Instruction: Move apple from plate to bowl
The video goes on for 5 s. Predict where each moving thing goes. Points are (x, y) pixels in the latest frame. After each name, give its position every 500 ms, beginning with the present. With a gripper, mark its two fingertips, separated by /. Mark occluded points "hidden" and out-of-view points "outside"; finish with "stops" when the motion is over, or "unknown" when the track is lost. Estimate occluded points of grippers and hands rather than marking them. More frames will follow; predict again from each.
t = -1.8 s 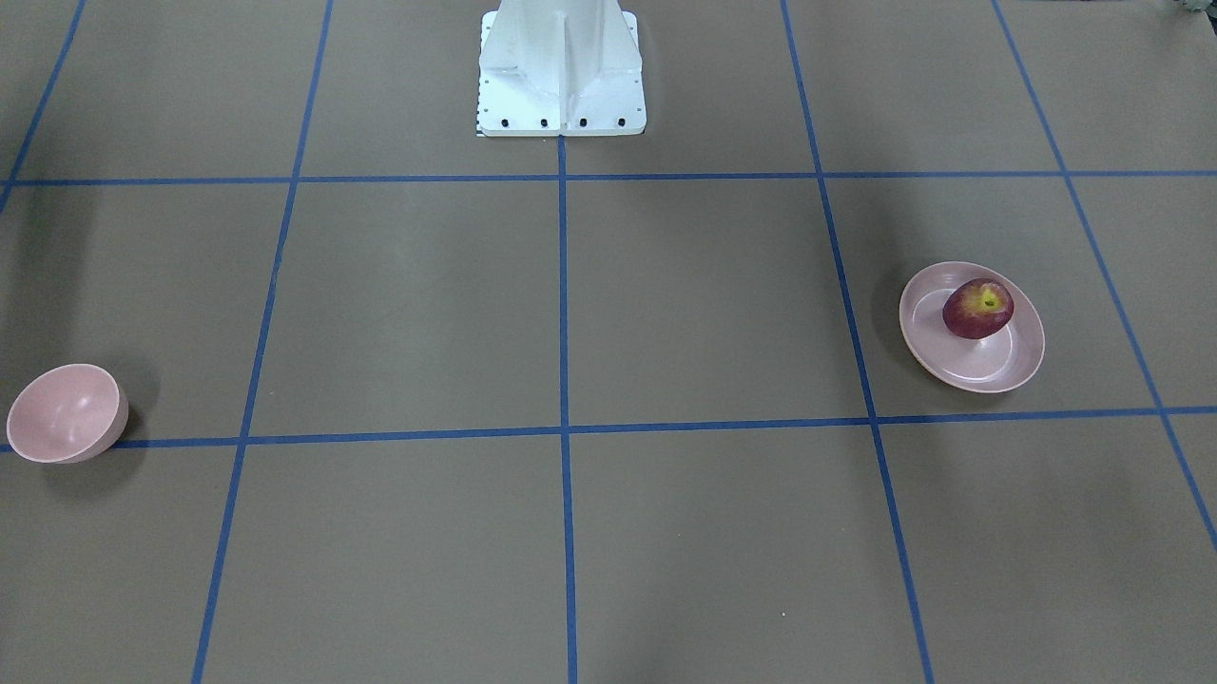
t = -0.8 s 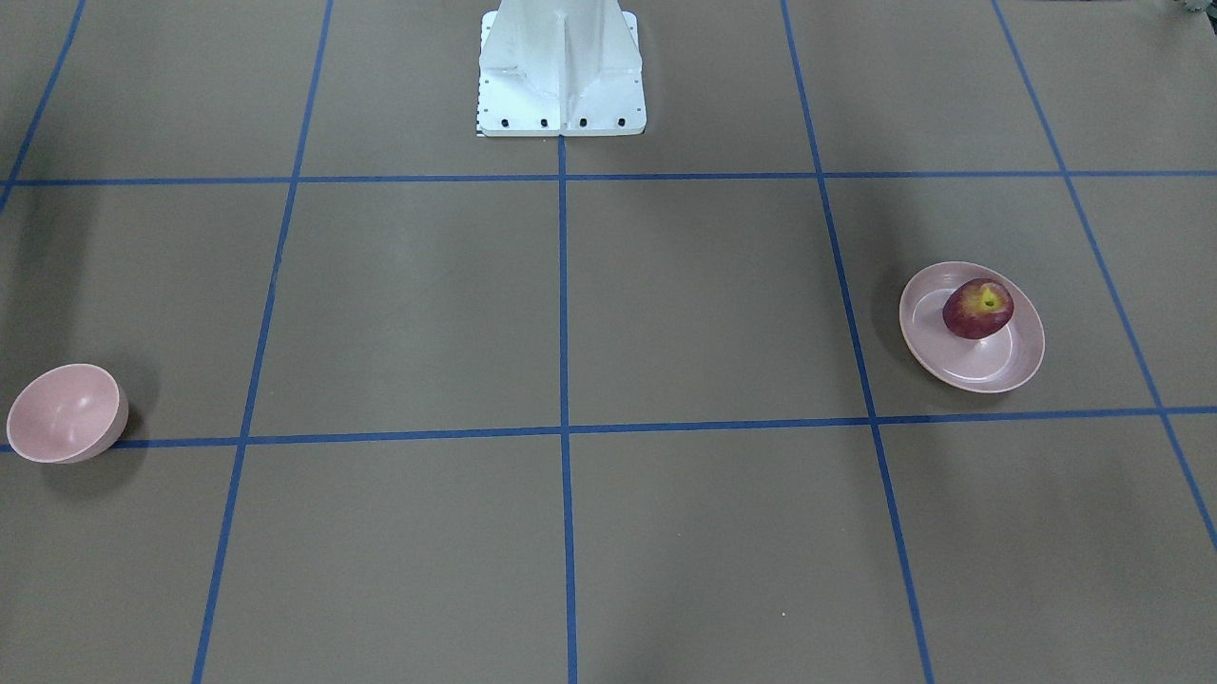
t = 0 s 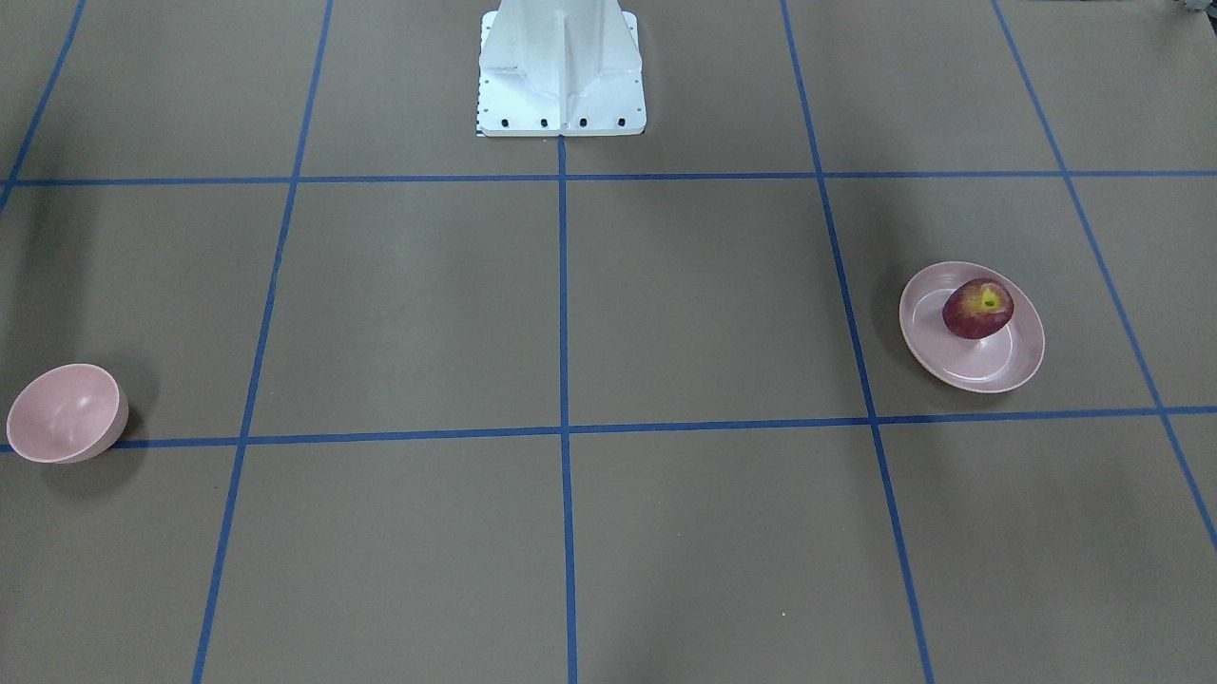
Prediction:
pink bowl: (67, 414) (67, 414) (67, 414) (67, 414) (67, 414) (67, 414) (99, 412) (134, 409) (169, 407) (268, 390) (378, 371)
robot's left gripper: outside outside outside outside outside outside outside outside outside outside/(1195, 316) (1124, 316)/(1059, 322)
robot's right gripper: outside outside outside outside (47, 390)/outside (70, 396)/outside (62, 401)/(27, 407) (62, 412)/(59, 412) (121, 414)/(118, 414) (274, 406)/(271, 406) (380, 375)/(377, 375)

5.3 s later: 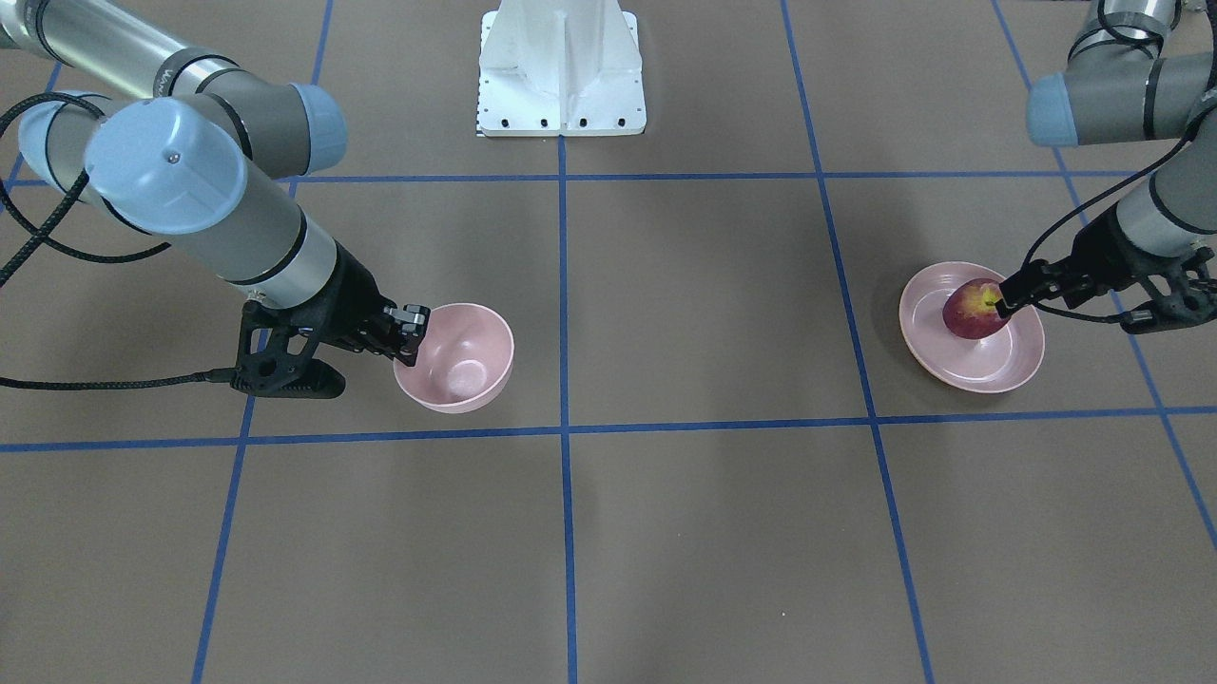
pink bowl: (454, 357) (473, 350) (487, 344) (499, 337) (513, 335) (529, 343) (545, 350) (559, 371) (561, 380) stops
red apple: (977, 308) (977, 308) (977, 308) (977, 308) (974, 301) (962, 282) (951, 262) (945, 258) (883, 264) (795, 272) (707, 280)
robot's left gripper: (1065, 305)/(1002, 313) (1027, 301)/(964, 308) (1019, 302)/(956, 309) (1016, 316)/(955, 322) (1003, 315)/(947, 320) (989, 293)/(938, 297) (975, 263)/(922, 268) (970, 261)/(916, 266) (963, 262)/(908, 268) (897, 268)/(840, 277) (743, 272)/(684, 286)
robot's right gripper: (412, 358)/(409, 358) (434, 349)/(430, 349) (444, 344)/(440, 344) (458, 338)/(454, 338) (472, 332)/(469, 332) (484, 327)/(481, 327) (501, 346)/(498, 346) (518, 376)/(514, 376) (537, 376)/(511, 378) (542, 383)/(472, 385) (428, 413)/(355, 411)

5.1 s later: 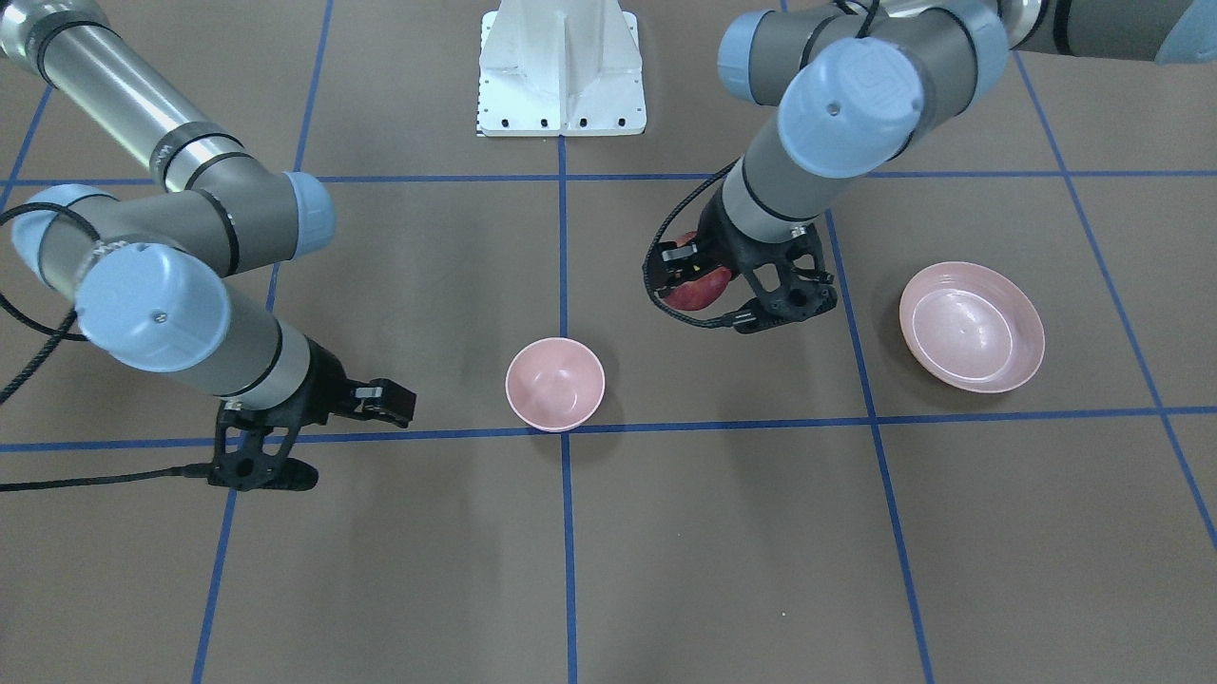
red apple: (696, 281) (634, 321) (573, 361) (555, 379) (552, 391) stops
robot's left gripper: (726, 275)/(666, 289) (623, 316)/(562, 332) (592, 349)/(533, 365) (582, 369)/(524, 385) (584, 380)/(523, 397) (592, 378)/(523, 395) (737, 356)/(663, 365) (1004, 346)/(923, 350) outside/(1193, 315) outside outside
robot's right gripper: (405, 418)/(332, 416) (237, 443)/(158, 446) (134, 448)/(50, 458) (102, 447)/(15, 459) (87, 447)/(1, 459) (57, 449)/outside outside outside outside outside outside

